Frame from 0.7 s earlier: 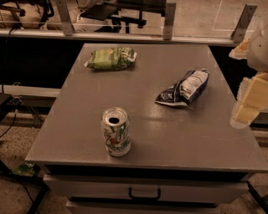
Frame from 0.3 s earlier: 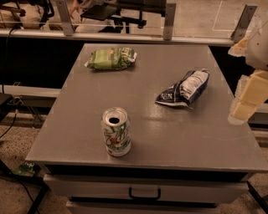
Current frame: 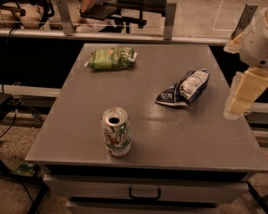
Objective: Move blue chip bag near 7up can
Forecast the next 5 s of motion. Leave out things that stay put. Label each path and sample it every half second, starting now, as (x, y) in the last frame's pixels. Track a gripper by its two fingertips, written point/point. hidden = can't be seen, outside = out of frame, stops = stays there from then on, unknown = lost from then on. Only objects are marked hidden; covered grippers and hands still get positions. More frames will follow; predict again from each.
blue chip bag: (186, 89) (186, 89) (186, 89) (186, 89) (185, 89) (183, 88) (184, 89) (183, 92) (173, 99) (161, 106) (154, 111)
robot gripper: (224, 49)/(229, 117) (208, 48)/(216, 106) (198, 52)/(206, 102) (192, 57)/(199, 102) (189, 61)/(194, 102) (187, 69)/(190, 94) (186, 76)/(188, 90) (182, 81)/(185, 91) (173, 87)/(178, 97) (161, 93)/(166, 103) (154, 97)/(159, 108)

